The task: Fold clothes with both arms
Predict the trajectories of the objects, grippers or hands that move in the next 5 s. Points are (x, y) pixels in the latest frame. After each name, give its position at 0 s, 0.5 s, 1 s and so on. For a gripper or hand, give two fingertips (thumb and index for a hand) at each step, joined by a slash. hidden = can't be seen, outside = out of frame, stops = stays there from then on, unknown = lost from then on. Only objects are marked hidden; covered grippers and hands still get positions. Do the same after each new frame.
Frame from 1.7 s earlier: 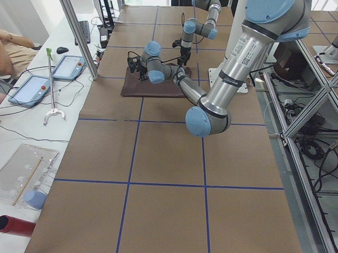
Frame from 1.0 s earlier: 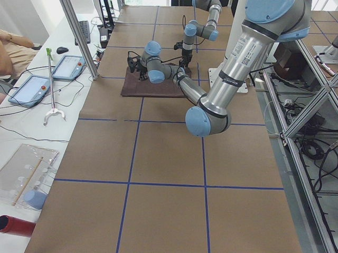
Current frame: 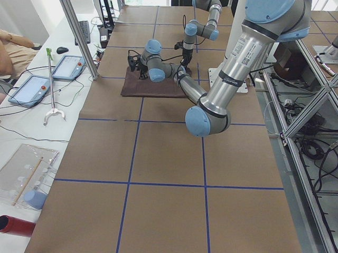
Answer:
robot's left gripper: (140, 78)/(138, 71) (141, 78)/(138, 70) (141, 78)/(138, 70) (141, 78)/(138, 71) (141, 78)/(138, 71) (143, 78)/(140, 70) (157, 80)/(153, 73) (183, 88)/(178, 81) (193, 95)/(188, 88) (195, 96)/(191, 90) (196, 95)/(192, 90)

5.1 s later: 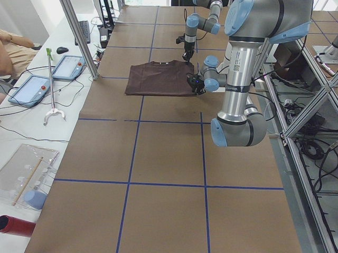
robot's left gripper: (196, 95)/(193, 91) (193, 89)/(193, 88) (199, 74)/(198, 74) (188, 67)/(188, 66) (167, 70)/(167, 70) (135, 83)/(135, 81) (130, 85)/(128, 76) (139, 83)/(139, 78) (151, 82)/(151, 82) (146, 84)/(146, 84) (124, 84)/(124, 84)
robot's right gripper: (187, 64)/(188, 64) (187, 64)/(188, 64) (193, 56)/(194, 55) (183, 49)/(183, 49) (164, 51)/(165, 51) (143, 60)/(144, 59) (128, 51)/(135, 49) (133, 49)/(140, 47) (139, 45)/(145, 43) (140, 44)/(147, 42) (141, 43)/(148, 41)

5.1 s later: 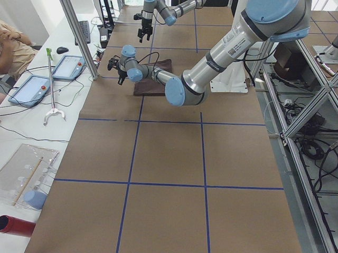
human hand on the left: outside outside (41, 37)/(46, 41) (49, 38)/(54, 42) stops
human hand on the right: outside outside (38, 37)/(40, 42) (46, 37)/(48, 43) stops
robot's left gripper: (121, 85)/(121, 84) (121, 100)/(121, 100) (116, 134)/(116, 134) (118, 160)/(119, 158) (146, 178)/(150, 161) (152, 179)/(156, 160) (153, 176)/(158, 157) (160, 172)/(163, 154) (157, 167)/(161, 149) (148, 158)/(153, 141) (148, 156)/(153, 138)
robot's right gripper: (142, 42)/(148, 40) (146, 35)/(151, 32) (156, 15)/(157, 11) (166, 3)/outside (167, 2)/outside (168, 3)/outside (169, 4)/outside stops

